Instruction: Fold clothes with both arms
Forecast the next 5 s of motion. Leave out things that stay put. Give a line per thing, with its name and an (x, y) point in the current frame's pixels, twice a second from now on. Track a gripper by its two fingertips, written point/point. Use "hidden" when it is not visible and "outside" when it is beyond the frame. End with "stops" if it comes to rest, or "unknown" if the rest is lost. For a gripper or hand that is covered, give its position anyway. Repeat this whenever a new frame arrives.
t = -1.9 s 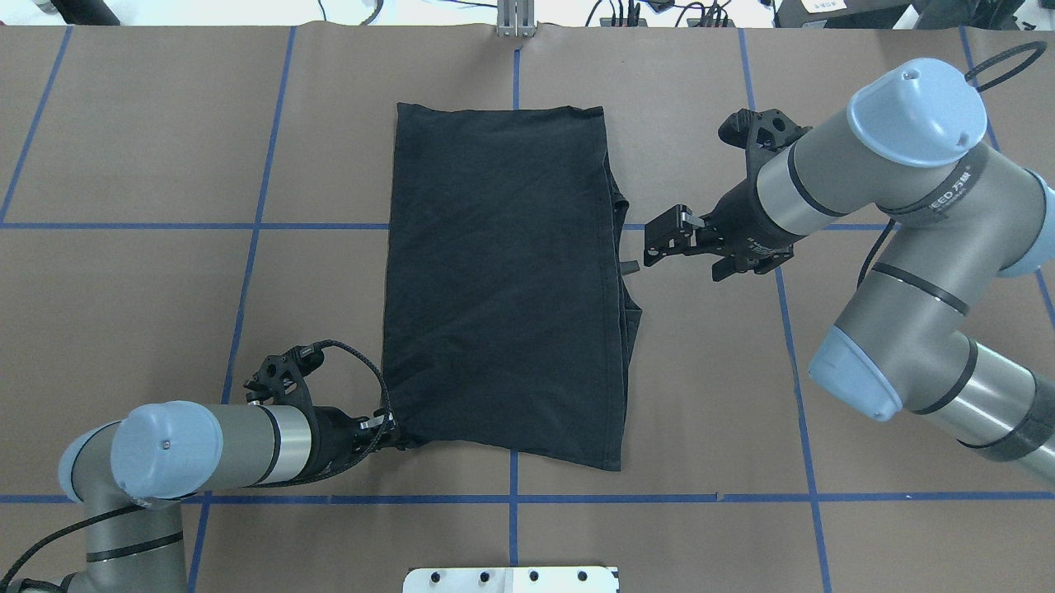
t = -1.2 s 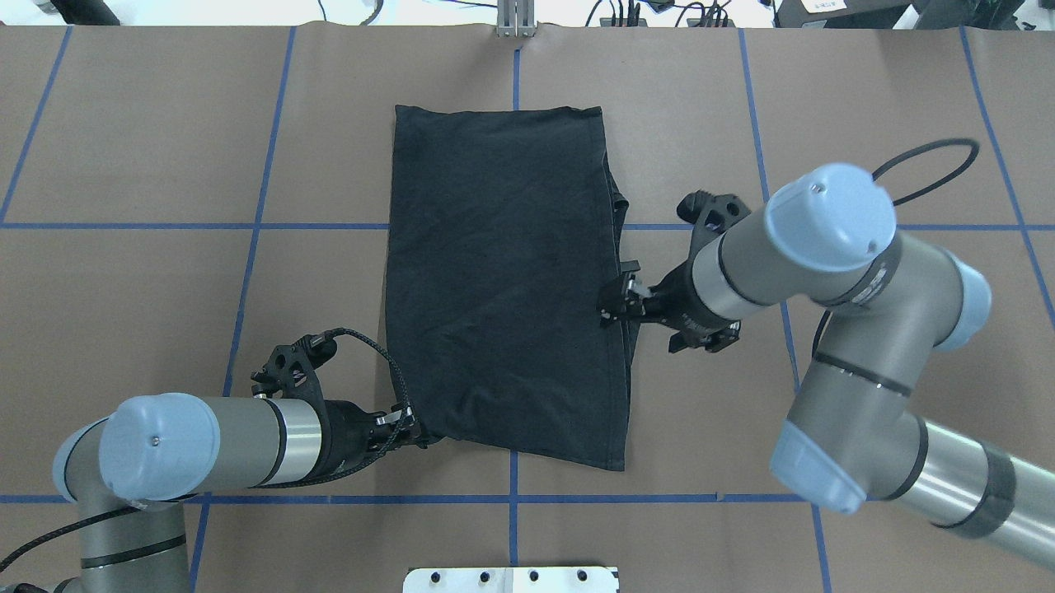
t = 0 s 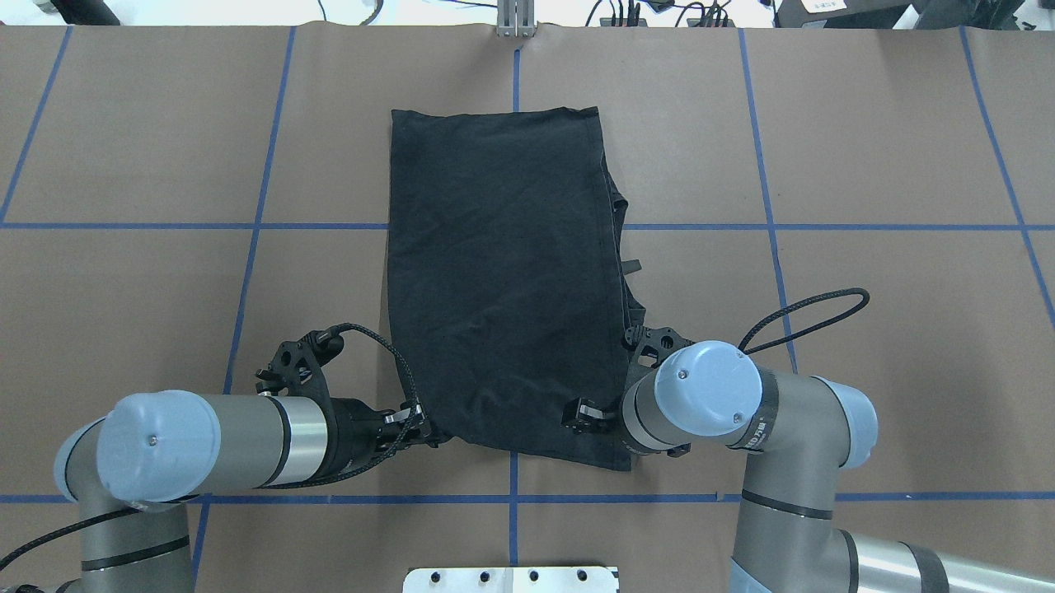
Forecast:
black garment: (508, 285) (508, 285) (508, 285) (508, 285) (509, 285) (509, 285) (509, 285) (509, 285) (509, 295) (510, 309) (521, 346)
robot's left gripper: (434, 433)/(436, 432) (435, 433)/(437, 432) (437, 432)/(439, 431) (437, 432)/(439, 431) (438, 432)/(440, 431) (439, 432)/(441, 431) (439, 431)/(441, 430) (439, 431)/(441, 430) (438, 429)/(440, 428) (434, 444)/(436, 443) (422, 501)/(424, 500)
robot's right gripper: (580, 428)/(640, 445) (581, 430)/(640, 446) (582, 432)/(636, 446) (584, 433)/(635, 447) (584, 435)/(637, 450) (586, 437)/(639, 451) (586, 437)/(634, 451) (606, 441)/(610, 443) (605, 440)/(607, 441) (621, 484)/(622, 484) (636, 526)/(638, 526)

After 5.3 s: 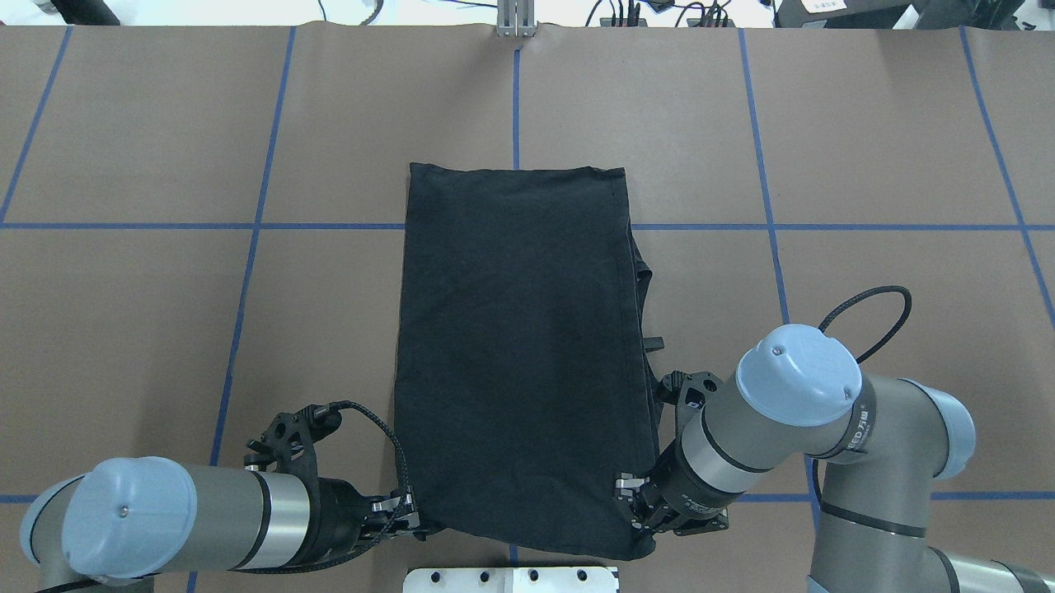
black garment: (524, 359) (523, 334) (523, 302) (519, 275) stops
robot's left gripper: (425, 528)/(427, 527) (427, 491)/(430, 490) (441, 318)/(443, 316) (405, 202)/(407, 201) (405, 187)/(407, 186) (408, 184)/(418, 178) (379, 175)/(422, 143) (366, 172)/(416, 136) (351, 182)/(402, 150) stops
robot's right gripper: (636, 533)/(638, 533) (652, 452)/(654, 453) (658, 331)/(659, 332) (648, 250)/(649, 251) (628, 216)/(629, 217) (619, 202)/(628, 207) (619, 176)/(661, 200) (592, 166)/(647, 195) (560, 190)/(618, 200) (545, 212)/(603, 208) (540, 240)/(593, 233)

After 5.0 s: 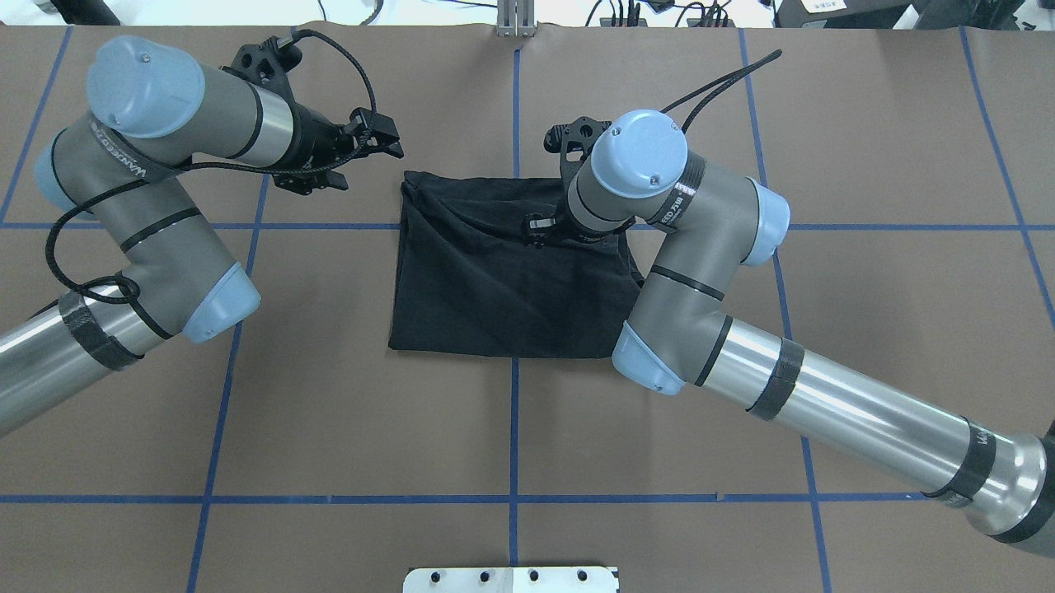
robot's left gripper: (348, 182)/(400, 153) (347, 182)/(399, 154) (347, 181)/(399, 153) (347, 181)/(399, 153) (348, 181)/(399, 152) (339, 170)/(391, 142) (260, 123)/(314, 102) (100, 95)/(158, 89) outside/(3, 98) outside outside
robot's right gripper: (539, 242)/(591, 235) (554, 247)/(563, 245) (560, 248)/(560, 248) (566, 226)/(566, 226) (580, 197)/(580, 197) (599, 159)/(600, 159) (647, 115)/(674, 116) (810, 97)/(876, 86) (997, 132)/outside outside outside

